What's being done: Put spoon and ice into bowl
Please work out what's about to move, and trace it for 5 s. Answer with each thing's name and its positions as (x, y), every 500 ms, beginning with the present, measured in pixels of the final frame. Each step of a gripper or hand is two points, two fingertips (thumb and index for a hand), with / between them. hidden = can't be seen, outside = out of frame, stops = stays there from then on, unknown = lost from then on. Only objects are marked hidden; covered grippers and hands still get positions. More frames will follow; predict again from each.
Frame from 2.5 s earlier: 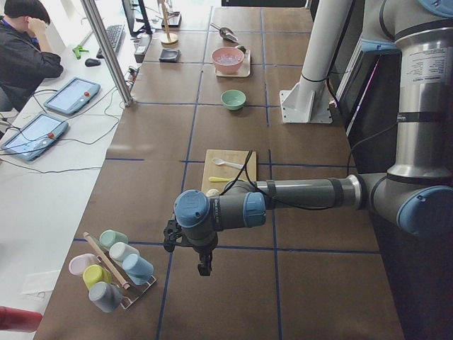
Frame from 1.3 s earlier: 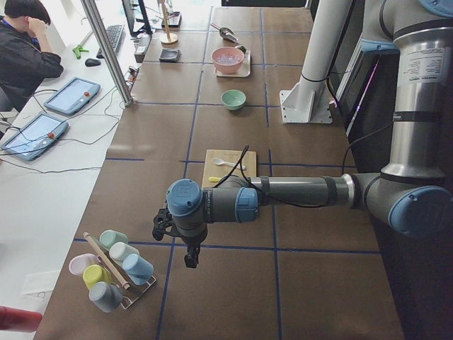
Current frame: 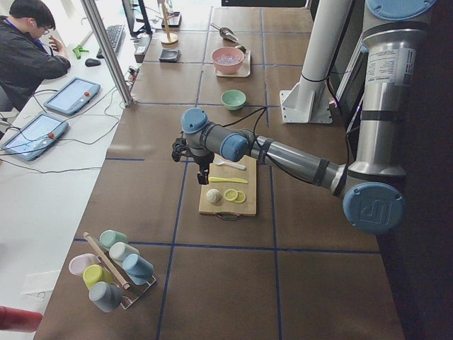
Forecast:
white plastic spoon: (228, 164) (228, 164) (228, 164) (228, 164) (228, 164) (228, 164) (228, 163) (230, 153) (233, 136) (240, 109) (242, 94)
seated person's hand: (51, 43)/(51, 37) (55, 43)/(55, 37) (58, 44)/(59, 37) (61, 44)/(61, 37) (60, 45)/(61, 38) stops
robot's left gripper: (206, 184)/(211, 165) (215, 171)/(217, 154) (224, 168)/(226, 153) (228, 167)/(230, 153) (228, 170)/(230, 158) (228, 169)/(229, 159) (229, 167)/(229, 162) (231, 160)/(231, 158) (230, 134)/(230, 132) (239, 104)/(239, 101) (243, 95)/(243, 94)
robot's right gripper: (228, 5)/(228, 1) (227, 6)/(227, 2) (226, 6)/(226, 1) (225, 6)/(226, 1) (225, 6)/(226, 1) (225, 6)/(226, 1) (225, 6)/(226, 1) (225, 6)/(226, 2) (223, 4)/(224, 0) (222, 3)/outside (218, 7)/(219, 3)

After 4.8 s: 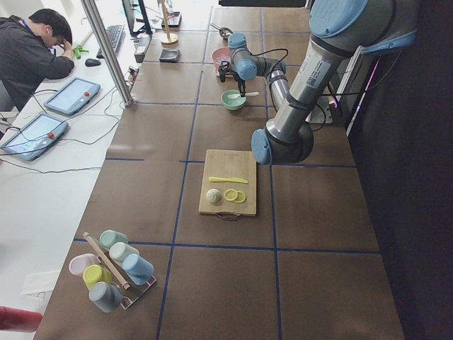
seated person's hand: (60, 47)/(61, 41) (60, 47)/(61, 41) (60, 47)/(61, 41) (60, 47)/(61, 41) (60, 47)/(61, 41) (60, 47)/(61, 41) (53, 51)/(55, 46) (46, 55)/(49, 51) (42, 57)/(46, 54) outside outside
robot's left gripper: (243, 97)/(243, 95) (242, 95)/(242, 93) (242, 95)/(242, 91) (236, 97)/(235, 85) (228, 102)/(228, 90) (222, 110)/(225, 97) (221, 111)/(224, 98) (221, 111)/(224, 98) (221, 111)/(224, 98) (222, 111)/(225, 98) (223, 123)/(229, 109)
robot's right gripper: (221, 4)/(221, 1) (217, 10)/(218, 7) (218, 13)/(219, 10) (217, 22)/(219, 18) (220, 40)/(221, 35) (226, 55)/(228, 48) (230, 61)/(230, 54) (231, 64)/(232, 57) (231, 63)/(231, 60) stops

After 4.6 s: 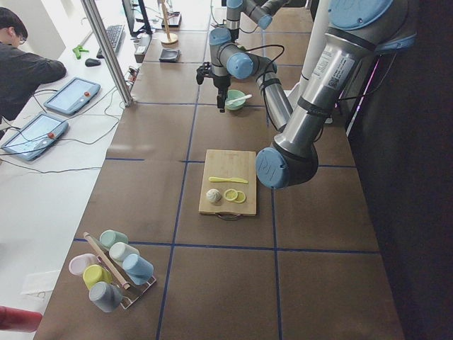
robot's left gripper: (223, 112)/(226, 99) (221, 128)/(228, 114) (217, 144)/(224, 130) (221, 160)/(228, 145) (219, 167)/(228, 152) (211, 189)/(220, 172) (204, 225)/(209, 201) (207, 238)/(211, 213) (209, 242)/(214, 218) stops
robot's right gripper: (231, 60)/(231, 58) (231, 68)/(231, 66) (231, 86)/(231, 84) (231, 90)/(231, 88) (230, 89)/(229, 81) (221, 65)/(220, 57) (212, 32)/(209, 25) (213, 14)/(210, 8) (218, 6)/(216, 0) (220, 3)/outside (222, 2)/outside

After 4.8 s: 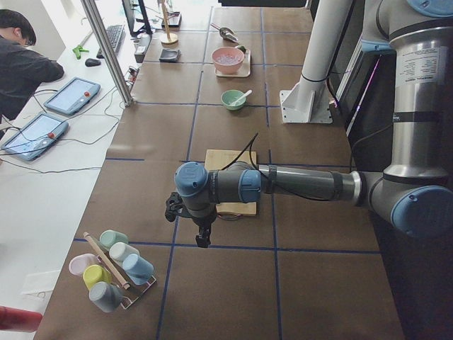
robot's left gripper: (208, 243)/(213, 218) (209, 244)/(214, 219) (210, 246)/(214, 221) (212, 251)/(216, 225) (210, 256)/(215, 231) (209, 256)/(214, 231) (205, 256)/(210, 230) (204, 256)/(209, 230) (204, 256)/(209, 230) (200, 256)/(205, 229) (196, 256)/(200, 230)

